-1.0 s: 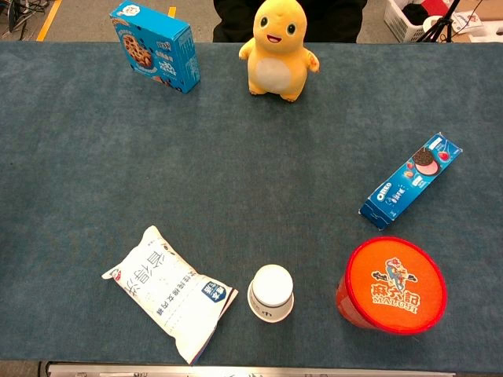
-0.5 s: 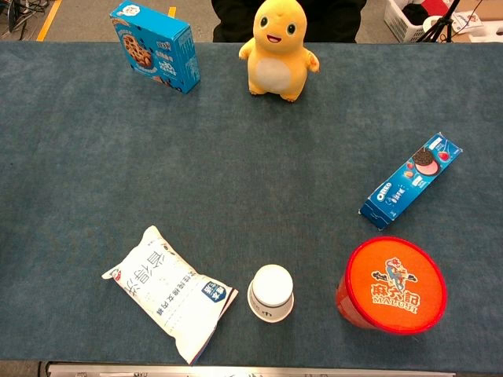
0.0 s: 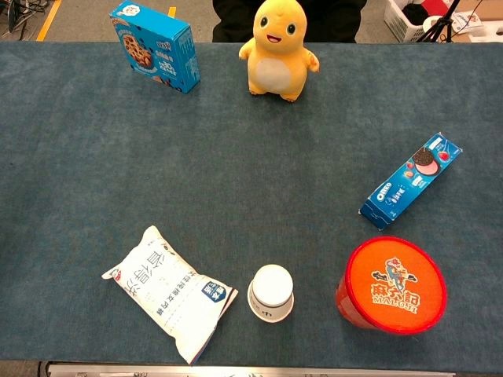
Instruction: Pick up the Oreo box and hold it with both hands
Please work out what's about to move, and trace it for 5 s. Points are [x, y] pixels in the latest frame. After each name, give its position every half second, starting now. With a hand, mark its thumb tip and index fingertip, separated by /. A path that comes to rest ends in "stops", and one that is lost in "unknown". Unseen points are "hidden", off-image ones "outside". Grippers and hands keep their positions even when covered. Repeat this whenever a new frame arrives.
blue Oreo box: [409, 182] [409, 182] [409, 182] [409, 182] [409, 182] [409, 182] [411, 186] [408, 190] [405, 185] [396, 158] [358, 125]
left robot hand: outside outside outside outside outside outside outside outside outside [13, 194]/[17, 152] [69, 185]/[77, 135]
right robot hand: outside [497, 169]/[473, 104] [481, 169]/[454, 110] [468, 178]/[435, 126] [453, 181]/[420, 132] [448, 185]/[417, 138] [450, 185]/[426, 147] [449, 189]/[433, 154] [447, 184]/[436, 148] [438, 160]/[430, 121] [401, 126]/[396, 84]

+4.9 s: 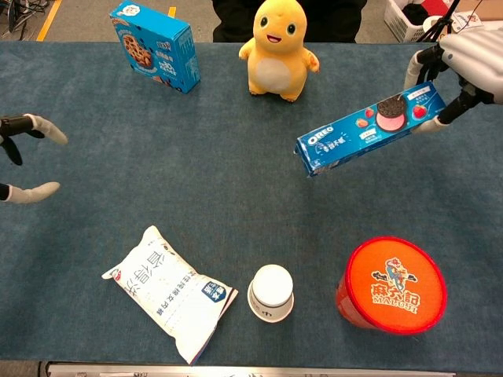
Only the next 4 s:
blue Oreo box: [369, 130] [310, 104] [259, 101] [227, 106] [202, 111] [187, 120] [178, 126] [177, 126] [176, 123]
left robot hand: [58, 185]/[66, 142] [112, 182]/[120, 108] [146, 174]/[148, 91] [164, 169]/[162, 85] [165, 164]/[160, 82] [164, 158]/[157, 84] [162, 155]/[155, 96] [161, 153]/[150, 106] [160, 148]/[146, 104]
right robot hand: [413, 131]/[407, 89] [355, 108]/[353, 63] [306, 103]/[303, 58] [273, 110]/[267, 67] [249, 118]/[249, 75] [234, 127]/[236, 84] [225, 134]/[228, 90] [225, 135]/[228, 91] [227, 139]/[221, 83]

